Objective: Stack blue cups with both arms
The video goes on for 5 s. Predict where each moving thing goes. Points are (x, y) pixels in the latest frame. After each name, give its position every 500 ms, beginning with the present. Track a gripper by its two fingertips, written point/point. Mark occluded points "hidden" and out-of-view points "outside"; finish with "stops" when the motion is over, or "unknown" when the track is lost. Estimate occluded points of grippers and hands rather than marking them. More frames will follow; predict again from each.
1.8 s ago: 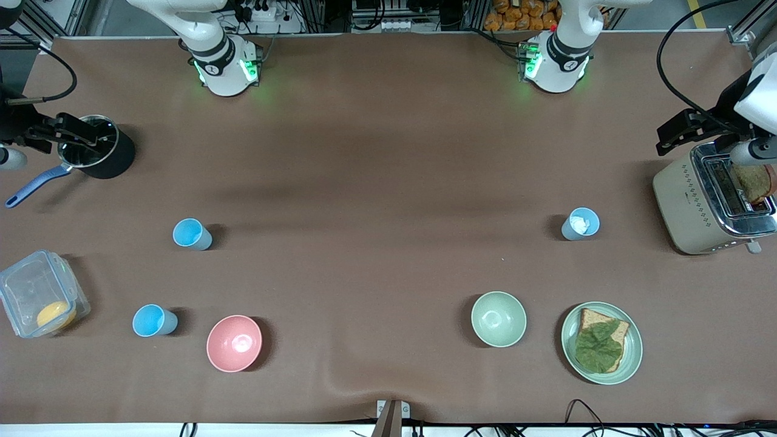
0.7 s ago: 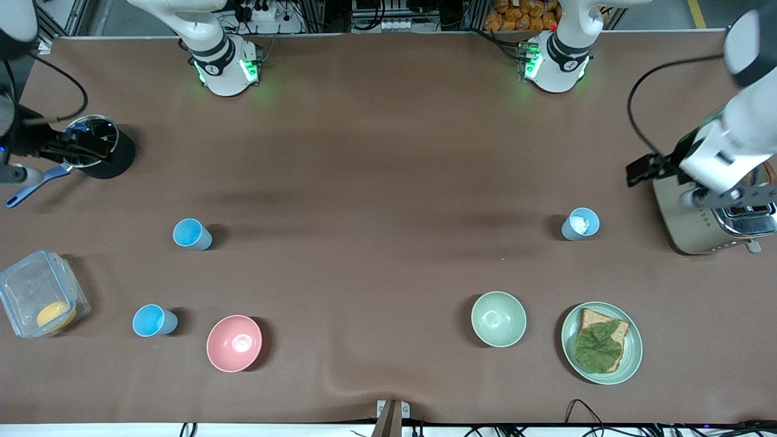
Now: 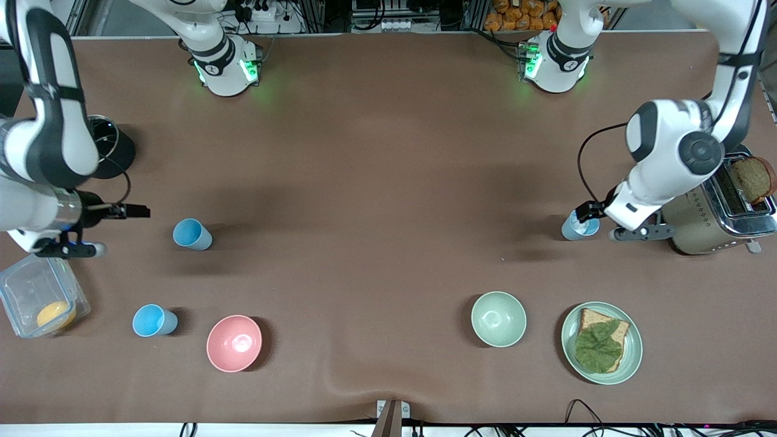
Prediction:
blue cup: (192, 234) (192, 234) (192, 234) (192, 234) (191, 232) (205, 226) (222, 221) (238, 217) (269, 210) (305, 205) (352, 204)
pale blue cup with white contents: (580, 225) (580, 225) (576, 228) (566, 233) (519, 246) (459, 243) (415, 239) (395, 230) (389, 221) stops
robot's left gripper: (583, 220)/(617, 218) (584, 225)/(615, 222) (588, 224)/(602, 223) (579, 234)/(580, 234) (532, 246)/(533, 246) (466, 243)/(467, 243) (420, 234)/(421, 234) (409, 230)/(410, 230) (398, 219)/(403, 218) (407, 219)/(435, 210) (513, 222)/(550, 206)
robot's right gripper: (112, 213)/(147, 213) (140, 229)/(172, 228) (158, 233)/(187, 232) (178, 233)/(184, 233) (177, 232)/(178, 232) (184, 229)/(185, 229) (212, 220)/(213, 220) (222, 214)/(223, 214) (255, 208)/(256, 208) (289, 201)/(290, 201) (352, 198)/(353, 198)

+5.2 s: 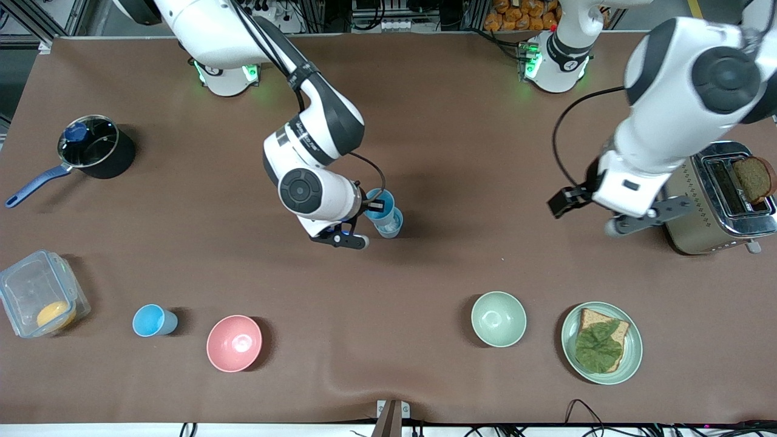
robot's left gripper: (557, 214)/(598, 200) (604, 203)/(648, 190) (618, 177)/(664, 164) (654, 169)/(702, 159) (664, 164)/(713, 156) (662, 163)/(712, 156) (663, 163)/(712, 155) (664, 163)/(713, 155) (665, 162)/(715, 156) (671, 158)/(722, 152) (672, 157)/(723, 150)
robot's right gripper: (368, 205)/(369, 205) (375, 209)/(377, 210) (372, 211)/(376, 212) (333, 220)/(362, 222) (226, 220)/(265, 218) (114, 184)/(159, 182) (65, 160)/(110, 159) (61, 154)/(107, 155) (66, 155)/(112, 155) (56, 150)/(103, 150) (56, 150)/(104, 150)

